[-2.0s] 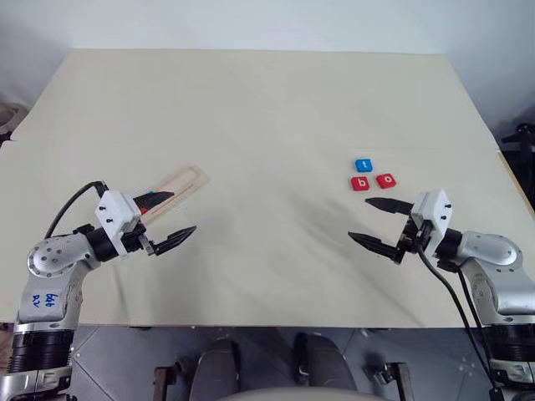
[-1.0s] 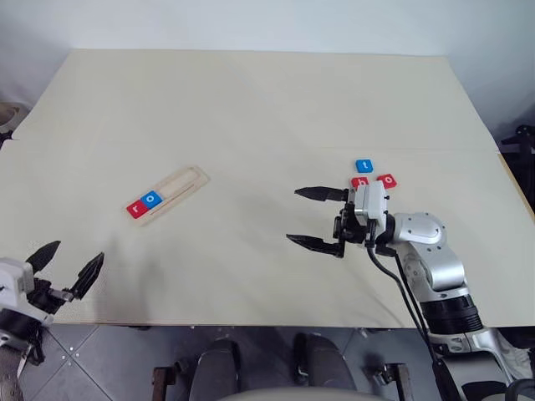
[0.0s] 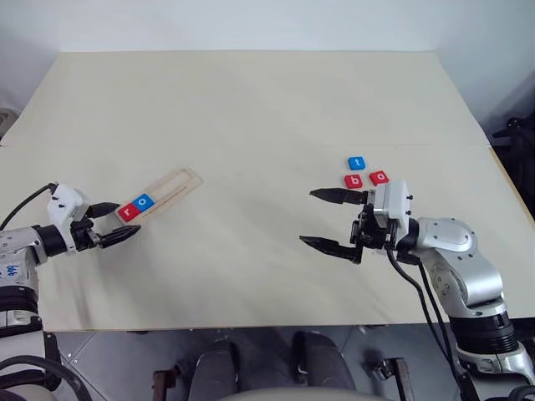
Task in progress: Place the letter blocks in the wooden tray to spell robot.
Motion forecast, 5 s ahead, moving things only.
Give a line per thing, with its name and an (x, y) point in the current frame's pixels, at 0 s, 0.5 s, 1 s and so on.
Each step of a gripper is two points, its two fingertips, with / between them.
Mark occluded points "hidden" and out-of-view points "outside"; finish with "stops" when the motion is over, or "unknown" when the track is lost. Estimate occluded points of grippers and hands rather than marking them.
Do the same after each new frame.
wooden tray: (159, 198) (189, 200) (278, 221) (282, 227) (281, 227) (279, 227) (278, 227) (276, 227) (275, 227) stops
red letter r block: (129, 212) (157, 211) (245, 217) (250, 223) (248, 222) (247, 222) (246, 222) (244, 222) (242, 223) stops
blue letter o block: (143, 202) (172, 205) (262, 217) (266, 223) (265, 223) (264, 223) (262, 223) (260, 223) (258, 223) stops
red letter b block: (354, 181) (361, 184) (363, 184) (364, 184) (363, 184) (361, 183) (359, 182) (357, 182) (355, 181) (354, 185) (364, 210)
red letter o block: (379, 178) (388, 181) (389, 181) (390, 181) (389, 181) (387, 180) (385, 180) (384, 179) hidden hidden (376, 176)
left gripper: (120, 205)/(141, 226) (150, 202)/(166, 227) (242, 206)/(247, 236) (246, 210)/(250, 241) (240, 206)/(246, 240) (219, 204)/(230, 239) (197, 201)/(214, 239) (200, 202)/(217, 239) (200, 202)/(218, 239) (202, 201)/(220, 239) (211, 198)/(227, 238)
right gripper: (309, 193)/(299, 237) (324, 195)/(313, 237) (379, 230)/(364, 267) (394, 240)/(376, 276) (398, 231)/(376, 264) (401, 202)/(373, 225) (404, 173)/(371, 186) (387, 170)/(359, 184) (364, 172)/(338, 186) (360, 181)/(343, 188) (370, 207)/(355, 212)

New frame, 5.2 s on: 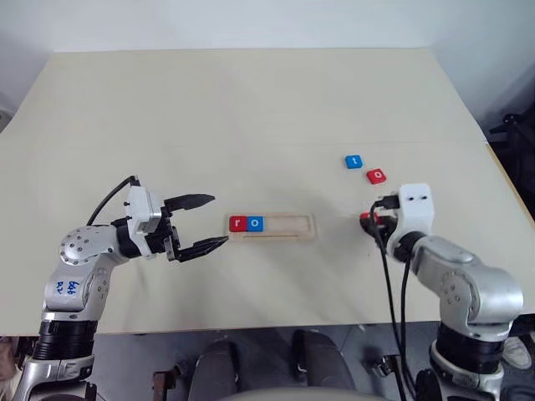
red letter b block: (369, 220) (360, 226) (361, 226) (334, 225) (298, 223) (275, 220) stops
left gripper: (215, 197)/(229, 237) (220, 200)/(231, 241) (228, 213)/(234, 257) (224, 215)/(232, 258) (218, 217)/(229, 259) (214, 218)/(227, 259) (211, 217)/(225, 258) (213, 215)/(227, 255) (213, 213)/(228, 253) stops
right gripper: (374, 217)/(360, 221) (368, 215)/(344, 230) (368, 209)/(365, 241) (334, 209)/(332, 237) (296, 212)/(295, 233) (272, 212)/(271, 229) (269, 206)/(269, 236) (282, 217)/(281, 233) (284, 219)/(283, 228) (282, 217)/(282, 222) (306, 213)/(304, 220)

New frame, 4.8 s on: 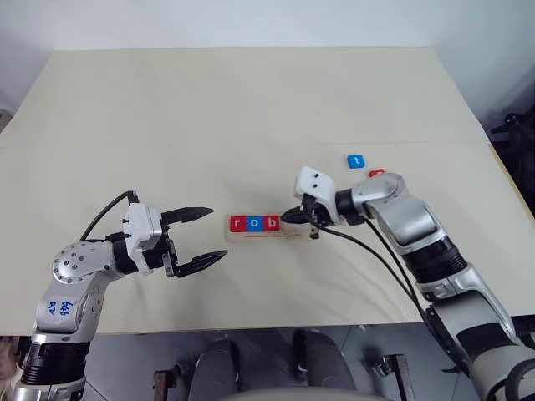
red letter o block: (378, 175) (385, 179) (382, 178) (382, 177) (380, 176) (379, 176) (379, 176) (370, 219) (363, 226) (361, 226) (357, 221)
left gripper: (213, 211)/(228, 251) (216, 213)/(229, 252) (219, 202)/(230, 240) (220, 201)/(232, 240) (222, 202)/(235, 240) (222, 201)/(236, 240) (222, 200)/(237, 239) (232, 202)/(244, 242) (231, 204)/(243, 243) (230, 206)/(241, 247) (232, 209)/(242, 251)
right gripper: (281, 216)/(281, 219) (344, 209)/(338, 222) (443, 219)/(410, 242) (420, 198)/(389, 216) (393, 171)/(362, 182) (385, 168)/(361, 176) (383, 172)/(368, 177) (375, 215)/(360, 220) (388, 213)/(358, 225) (369, 210)/(361, 239) (358, 212)/(354, 230)

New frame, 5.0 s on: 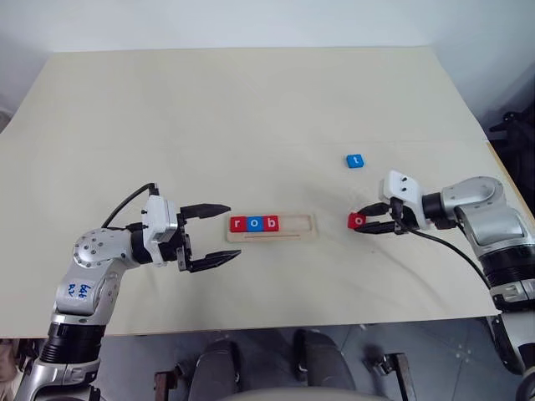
red letter o block: (357, 221) (298, 216) (289, 218) (288, 222) (288, 222) (287, 222) (293, 223) (289, 222) stops
blue letter t block: (354, 160) (358, 161) (355, 160) (356, 160) (354, 160) (356, 161) (364, 164) (358, 162) (358, 161) (352, 161) (367, 200)
left gripper: (232, 209)/(242, 251) (227, 210)/(237, 251) (225, 210)/(238, 252) (224, 210)/(238, 251) (223, 211)/(237, 251) (222, 210)/(237, 250) (222, 204)/(237, 245) (226, 196)/(239, 235) (229, 195)/(242, 237) (227, 194)/(243, 236) (236, 197)/(248, 240)
right gripper: (358, 212)/(354, 230) (297, 208)/(295, 226) (289, 209)/(287, 226) (287, 204)/(287, 236) (302, 215)/(302, 217) (294, 216)/(294, 219) (362, 202)/(352, 221) (404, 204)/(376, 224) (374, 160)/(345, 171) (358, 157)/(344, 164) (373, 197)/(359, 203)

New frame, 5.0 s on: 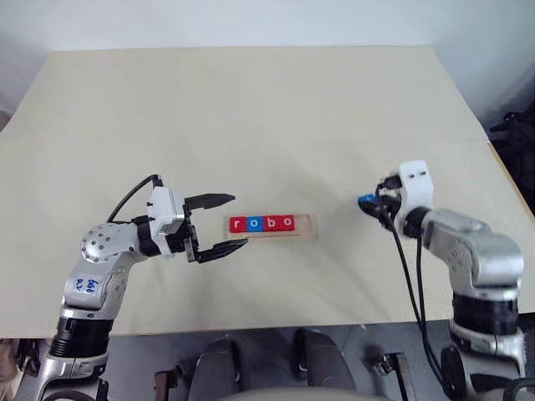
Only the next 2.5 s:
blue letter t block: (367, 200) (354, 225) (354, 224) (351, 221) (327, 221) (304, 221)
right gripper: (373, 197)/(359, 203) (367, 217)/(344, 229) (365, 214)/(360, 241) (351, 212)/(349, 231) (326, 209)/(327, 234) (301, 206)/(304, 237)

